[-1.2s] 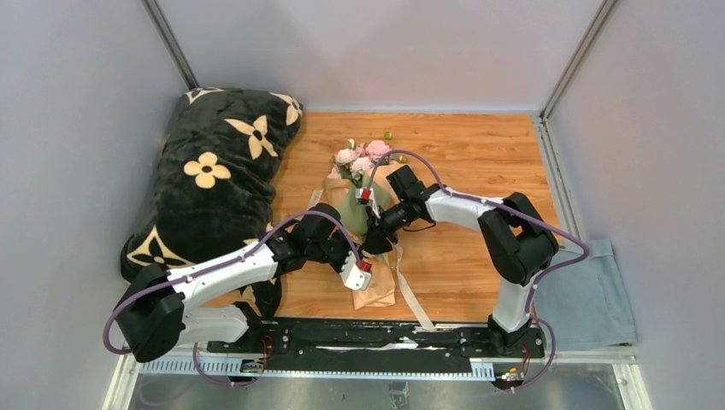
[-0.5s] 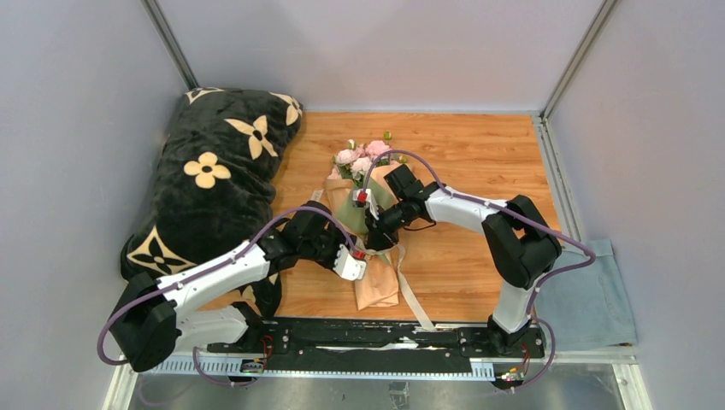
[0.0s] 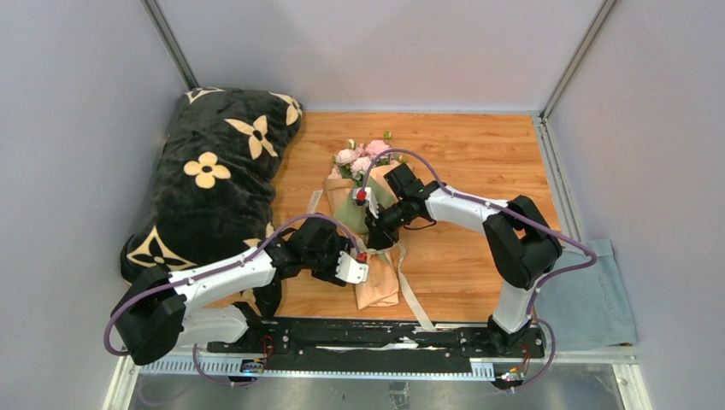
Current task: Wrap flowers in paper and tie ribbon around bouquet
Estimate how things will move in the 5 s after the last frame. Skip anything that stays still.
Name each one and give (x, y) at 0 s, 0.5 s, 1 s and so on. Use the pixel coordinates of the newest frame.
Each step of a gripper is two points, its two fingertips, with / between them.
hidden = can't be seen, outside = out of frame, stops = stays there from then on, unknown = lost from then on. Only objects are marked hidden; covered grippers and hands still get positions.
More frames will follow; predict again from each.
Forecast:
cream ribbon: (383, 256) (383, 256) (383, 253) (381, 250) (380, 246) (384, 243) (387, 242) (387, 242) (387, 242) (384, 241) (376, 241)
robot's left gripper: (343, 245)/(338, 268) (348, 250)/(345, 266) (348, 253)/(348, 253) (336, 244)/(336, 244) (331, 243)/(331, 243) (322, 245)/(322, 245) (352, 231)/(348, 259) (363, 235)/(361, 257) (359, 242)/(359, 242) (337, 233)/(337, 233) (333, 232)/(333, 232)
robot's right gripper: (367, 251)/(367, 248) (367, 252)/(368, 247) (370, 243)/(370, 243) (379, 228)/(379, 228) (394, 222)/(394, 222) (413, 230)/(413, 230) (410, 229)/(410, 229) (409, 227)/(409, 227) (410, 226)/(410, 226) (423, 233)/(423, 233) (428, 235)/(428, 235)

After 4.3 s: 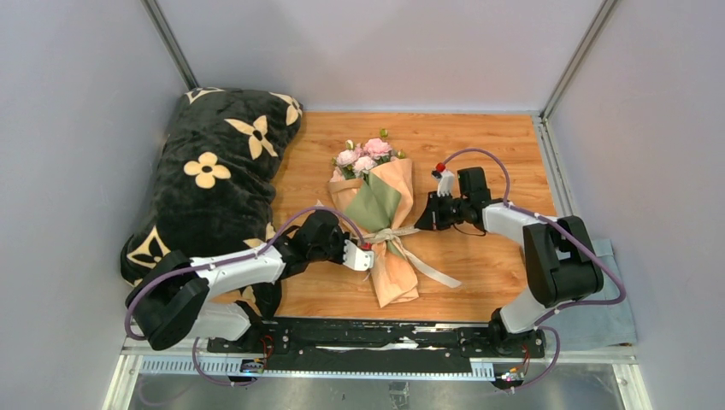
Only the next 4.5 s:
cream ribbon: (387, 241) (380, 241) (373, 240) (369, 240) (368, 241) (369, 241) (368, 240) (364, 239) stops
robot's left gripper: (345, 239)/(345, 239) (333, 233)/(333, 233) (333, 232)/(333, 232) (318, 237)/(318, 237) (318, 236)/(318, 236) (318, 234)/(318, 234) (317, 233)/(317, 233) (319, 234)/(319, 234) (312, 224)/(306, 251) (251, 160)/(283, 178)
robot's right gripper: (416, 226)/(416, 226) (426, 235)/(426, 235) (434, 232)/(434, 232) (427, 230)/(437, 228) (388, 238)/(392, 225) (387, 247)/(388, 245) (407, 242)/(407, 242) (417, 239)/(417, 239) (416, 230)/(430, 228) (463, 180)/(491, 179)

